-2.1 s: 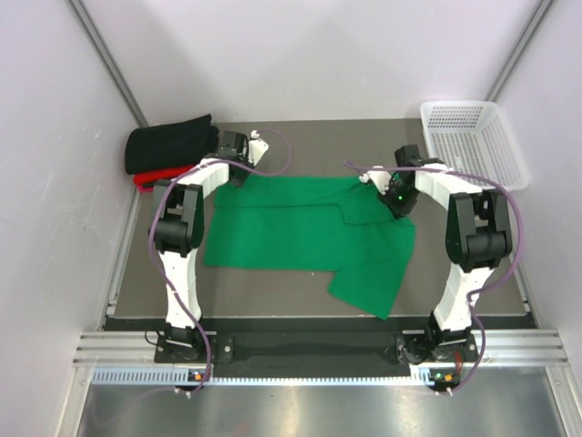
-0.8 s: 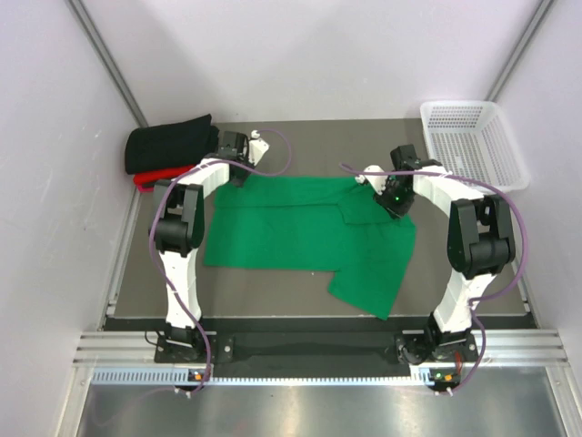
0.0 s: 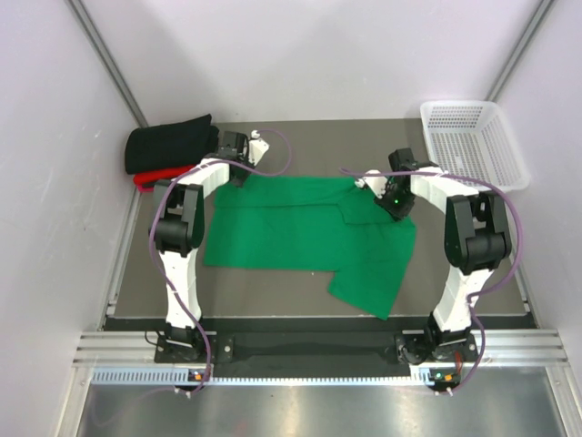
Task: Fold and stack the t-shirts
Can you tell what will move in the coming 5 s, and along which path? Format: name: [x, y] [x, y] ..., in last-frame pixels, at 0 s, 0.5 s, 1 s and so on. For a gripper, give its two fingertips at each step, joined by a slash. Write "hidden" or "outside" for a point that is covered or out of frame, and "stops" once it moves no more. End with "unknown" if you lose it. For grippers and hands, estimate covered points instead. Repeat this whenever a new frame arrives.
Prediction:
green t-shirt: [317, 235] [317, 235] [317, 235] [317, 235] [317, 235] [317, 234] [317, 234] [318, 233] [321, 231] [324, 228] [326, 226]
robot's left gripper: [237, 179]/[240, 181] [238, 179]/[241, 181] [238, 179]/[241, 181] [240, 179]/[243, 181] [241, 179]/[244, 181] [240, 178]/[243, 181] [237, 175]/[240, 178] [236, 175]/[239, 178] [234, 163]/[237, 165] [229, 152]/[232, 154] [236, 178]/[240, 180]
robot's right gripper: [396, 219]/[397, 218] [397, 218]/[397, 218] [393, 221]/[393, 221] [392, 220]/[392, 220] [386, 223]/[389, 218] [399, 172]/[403, 169] [402, 186]/[406, 184] [400, 187]/[404, 185] [401, 180]/[406, 177] [402, 170]/[409, 165] [367, 195]/[370, 190]

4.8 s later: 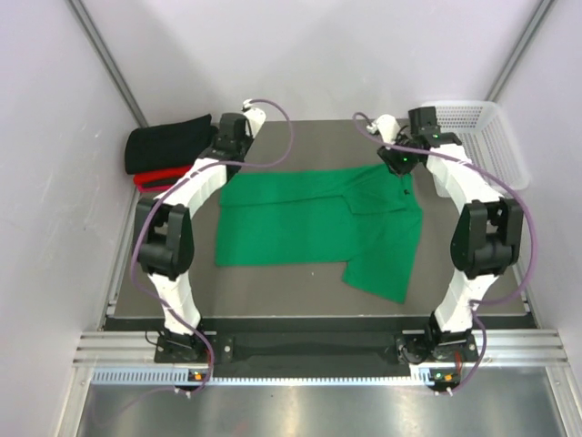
robot's left gripper: [231, 146]/[235, 148] [236, 195]/[240, 197] [237, 195]/[241, 198] [238, 195]/[242, 197] [239, 193]/[244, 195] [233, 195]/[239, 198] [233, 196]/[239, 200] [231, 200]/[237, 203] [223, 215]/[231, 223] [219, 245]/[224, 250] [212, 255]/[219, 263]
robot's right gripper: [390, 172]/[395, 166] [354, 215]/[357, 209] [353, 215]/[355, 212] [351, 207]/[352, 206] [344, 213]/[347, 208] [394, 277]/[393, 270] [407, 308]/[403, 301] [406, 306]/[401, 299] [401, 297]/[401, 297] [400, 285]/[400, 285] [398, 283]/[398, 283]

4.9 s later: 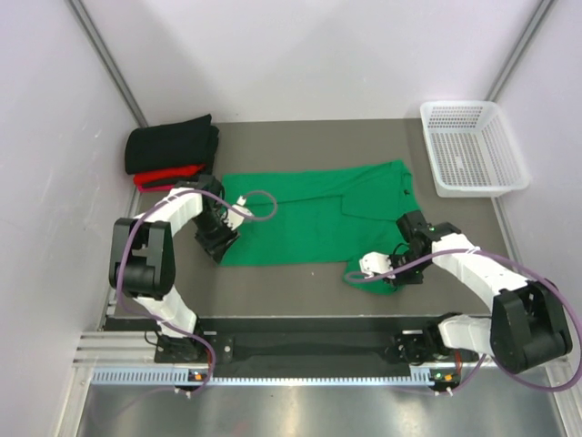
green t-shirt: [326, 224] [326, 224] [326, 222] [325, 219] [324, 215] [324, 206] [324, 200] stops
robot's left gripper: [212, 255]/[219, 263] [215, 259]/[220, 264] [216, 261]/[220, 266] [219, 266]/[219, 266] [218, 248]/[218, 248] [215, 225]/[215, 225] [218, 213]/[218, 213] [221, 208]/[221, 208] [221, 204]/[221, 204] [213, 190]/[222, 197] [237, 217]/[238, 218]
robot's right gripper: [399, 284]/[399, 284] [398, 282]/[398, 282] [398, 282]/[398, 282] [397, 281]/[397, 281] [402, 234]/[402, 234] [407, 204]/[407, 204] [406, 165]/[406, 165] [401, 161]/[401, 161] [396, 155]/[396, 155] [391, 155]/[403, 142] [407, 197]/[416, 188]

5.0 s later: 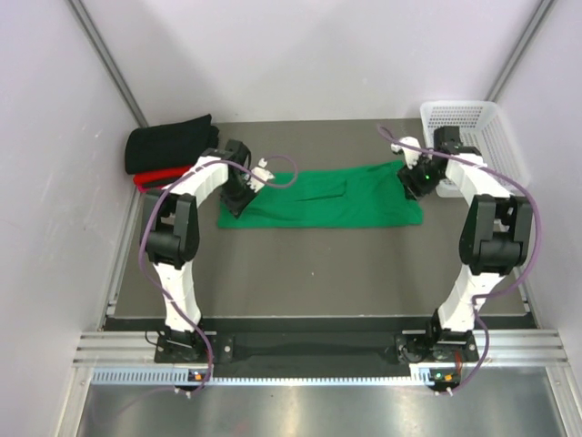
green t-shirt: [324, 198] [324, 198] [324, 198] [324, 199] [324, 199] [324, 199] [324, 199] [324, 200] [324, 202] [319, 212] [316, 218]
robot's left gripper: [237, 217]/[238, 218] [234, 220]/[236, 221] [235, 221]/[235, 221] [228, 232]/[228, 232] [224, 201]/[229, 208] [222, 214]/[228, 225] [223, 220]/[227, 230] [222, 225]/[226, 235] [223, 232]/[223, 232] [226, 265]/[226, 265] [234, 282]/[234, 282]
robot's right gripper: [407, 197]/[416, 188] [410, 215]/[419, 205] [416, 217]/[417, 216] [417, 217]/[420, 214] [418, 200]/[427, 191] [412, 199]/[421, 190] [411, 201]/[420, 193] [410, 201]/[419, 193] [405, 197]/[414, 189] [393, 185]/[405, 175] [382, 180]/[395, 170]

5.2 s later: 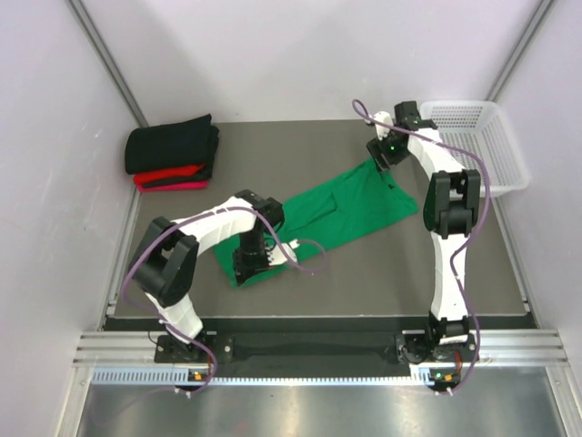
robot's left gripper: [239, 286]/[239, 286] [249, 289]/[249, 289] [265, 295]/[265, 295] [305, 300]/[305, 300] [333, 265]/[335, 277] [269, 236]/[275, 242] [259, 242]/[264, 245] [265, 252]/[266, 253] [266, 255]/[266, 255] [273, 238]/[274, 239] [284, 269]/[284, 269]
robot's right gripper: [378, 171]/[392, 161] [375, 170]/[380, 167] [360, 156]/[362, 153] [336, 134]/[336, 134] [329, 111]/[345, 102] [363, 144]/[377, 139] [370, 178]/[382, 177] [376, 173]/[378, 173] [371, 157]/[371, 157] [367, 152]/[373, 150] [370, 148]/[378, 146]

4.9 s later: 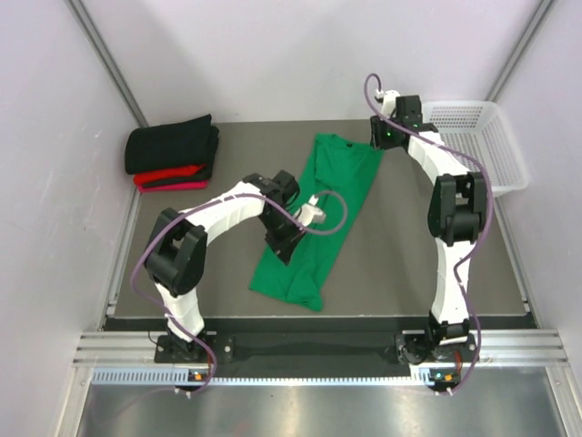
robot's left gripper: [288, 264]/[288, 264] [275, 283]/[275, 283] [282, 291]/[282, 291] [300, 294]/[300, 294] [296, 251]/[297, 253] [256, 255]/[263, 254] [261, 265]/[268, 263] [257, 276]/[266, 272] [257, 283]/[264, 280] [260, 286]/[261, 286] [266, 257]/[266, 257]
robot's right gripper: [371, 145]/[379, 143] [363, 171]/[370, 169] [353, 163]/[359, 159] [354, 158]/[360, 154] [363, 172]/[380, 169] [338, 294]/[351, 297] [321, 297]/[332, 301] [319, 304]/[330, 307] [324, 304]/[329, 306] [324, 302]/[324, 303] [331, 278]/[331, 278]

